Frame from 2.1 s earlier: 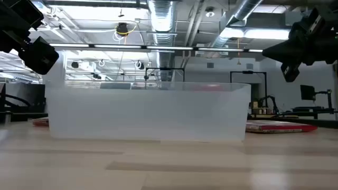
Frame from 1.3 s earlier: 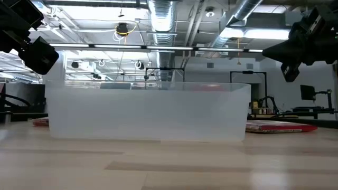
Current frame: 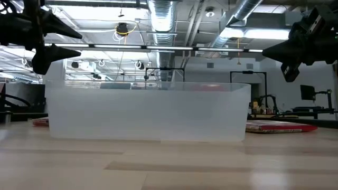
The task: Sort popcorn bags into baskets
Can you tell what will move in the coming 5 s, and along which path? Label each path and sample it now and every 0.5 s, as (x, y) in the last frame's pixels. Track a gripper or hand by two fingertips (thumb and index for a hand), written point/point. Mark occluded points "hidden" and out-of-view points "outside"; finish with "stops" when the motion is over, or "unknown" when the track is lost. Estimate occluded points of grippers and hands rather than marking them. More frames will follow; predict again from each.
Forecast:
robot's left gripper: (81, 51)/(81, 35) (81, 48)/(81, 30) (86, 36)/(85, 17) (94, 43)/(95, 24) (100, 27)/(100, 8) (102, 30)/(102, 12) (101, 31)/(102, 13) (101, 33)/(103, 15) (101, 37)/(104, 19) (101, 41)/(103, 23) (100, 46)/(103, 29)
robot's right gripper: (263, 54)/(263, 56) (263, 53)/(262, 55) (262, 52)/(262, 55) (274, 26)/(271, 31) outside (268, 36)/(268, 38) (272, 68)/(273, 68) (258, 92)/(250, 93) (277, 121)/(262, 121) (287, 127)/(270, 129) (283, 129)/(283, 129)

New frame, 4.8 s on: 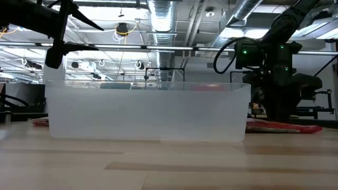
red popcorn bag: (278, 126) (270, 119) (239, 97) (200, 59) (179, 55) (181, 79) (188, 89) (193, 117) (196, 131) stops
hand on the left: outside outside outside outside outside outside outside outside (67, 74)/(70, 79) (106, 74)/(108, 79) outside
hand on the right: outside outside outside outside outside outside outside outside (70, 66)/(73, 70) (107, 69)/(109, 72) outside
robot's left gripper: (100, 46)/(103, 29) (100, 46)/(103, 29) (100, 46)/(103, 29) (99, 47)/(103, 29) (99, 48)/(103, 31) (99, 49)/(103, 32) (98, 51)/(102, 34) (98, 51)/(102, 34) (98, 51)/(102, 33) (98, 50)/(103, 33) (104, 50)/(108, 34)
robot's right gripper: (284, 128)/(277, 129) (280, 121)/(280, 121) (252, 93)/(252, 93) (208, 45)/(208, 45) (196, 61)/(195, 61) (187, 67)/(186, 67) (191, 68)/(185, 66) (193, 67)/(180, 64) (206, 78)/(205, 83) (162, 76)/(166, 80) (180, 81)/(184, 86)

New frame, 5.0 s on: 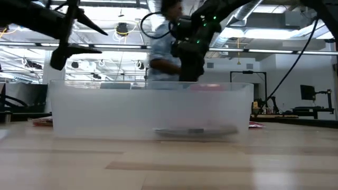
red popcorn bag: hidden hidden hidden hidden hidden hidden (155, 88) (161, 66) (163, 61) (166, 55) (154, 52)
red popcorn bag: (61, 121) (61, 121) (61, 121) (61, 121) (61, 121) (57, 121) (53, 121) stops
hand on the left: outside (253, 74)/(255, 79) (313, 73)/(314, 77) outside outside outside outside outside outside outside outside
hand on the right: outside (255, 72)/(257, 75) (315, 71)/(317, 74) outside outside outside outside outside outside outside outside
robot's left gripper: (104, 50)/(108, 34) (121, 80)/(129, 68) (134, 115)/(147, 106) (137, 127)/(150, 119) (140, 129)/(141, 129) (146, 103)/(146, 103) (154, 64)/(154, 64) (157, 43)/(157, 43) (158, 40)/(158, 40) (157, 22)/(158, 19) outside
robot's right gripper: (180, 81)/(184, 86) (203, 59)/(206, 66) (210, 47)/(214, 54) (212, 50)/(215, 57) (212, 54)/(216, 61) (197, 47)/(201, 55) (176, 30)/(179, 39) (165, 45)/(165, 54) (163, 48)/(161, 53) (165, 43)/(165, 44) (165, 11)/(165, 11)

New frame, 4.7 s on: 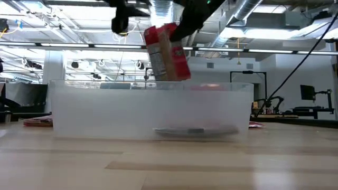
red popcorn bag: (167, 53) (145, 51) (123, 49) (113, 54) (120, 72) (116, 91) (102, 126) stops
red popcorn bag: (53, 121) (53, 121) (53, 121) (53, 121) (53, 121) (53, 121) (53, 121) (53, 121) (54, 121) (60, 122) (72, 116)
hand on the left: outside outside outside outside outside outside (302, 92)/(301, 98) (264, 93)/(264, 98) (217, 79)/(215, 83) (161, 78)/(159, 81) (125, 78)/(123, 82)
hand on the right: outside outside outside outside outside outside (307, 82)/(305, 85) (266, 83)/(263, 86) (220, 77)/(217, 80) (166, 76)/(163, 79) (129, 76)/(126, 79)
robot's left gripper: (150, 14)/(152, 5) outside outside outside outside outside outside (70, 75)/(84, 67) (56, 120)/(74, 112) (58, 126)/(76, 117) (66, 130)/(67, 129)
robot's right gripper: (170, 38)/(170, 38) outside (126, 18)/(126, 17) (123, 42)/(123, 41) (127, 57)/(126, 53) (127, 52)/(124, 45) (143, 30)/(141, 32) (187, 19)/(189, 26) (193, 28)/(192, 34) (193, 28)/(192, 34) (190, 25)/(189, 32)

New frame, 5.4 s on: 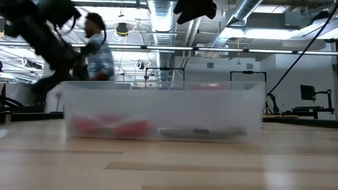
red popcorn bag: (88, 97) (112, 29) (113, 14) (112, 5) (116, 2) (127, 3) (149, 9) (164, 30) (145, 61) (133, 86) (132, 97)
robot's left gripper: (94, 92)/(94, 92) (111, 30)/(111, 30) (118, 13)/(118, 12) (119, 2)/(119, 2) outside outside outside outside (110, 7)/outside (107, 10)/outside (106, 13)/outside
robot's right gripper: (174, 13)/(178, 23) outside/(148, 11) outside/(142, 16) outside/(146, 18) outside/(146, 10) outside/(136, 5) outside (171, 26)/(173, 29) (151, 53)/(154, 57) (134, 73)/(138, 78) (134, 74)/(149, 92)

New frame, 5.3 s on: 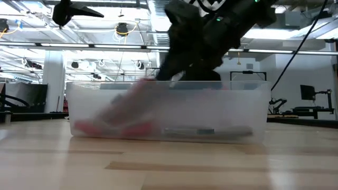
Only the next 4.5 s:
red popcorn bag: (132, 104) (143, 111) (140, 112) (130, 113) (117, 113) stops
robot's left gripper: (106, 14)/outside (104, 17)/outside (103, 19)/outside (101, 24)/(109, 1) (87, 52)/(100, 40) (83, 87)/(99, 85) (78, 113)/(93, 113) (83, 125)/(93, 124) (85, 120)/(85, 120) (94, 73)/(94, 73)
robot's right gripper: (154, 84)/(168, 97) (159, 76)/(168, 84) (198, 105)/(200, 106) (165, 105)/(168, 107) (170, 69)/(173, 73) (187, 4)/(189, 11) (208, 14)/(208, 20) (207, 15)/(207, 21) (201, 14)/(202, 21) outside

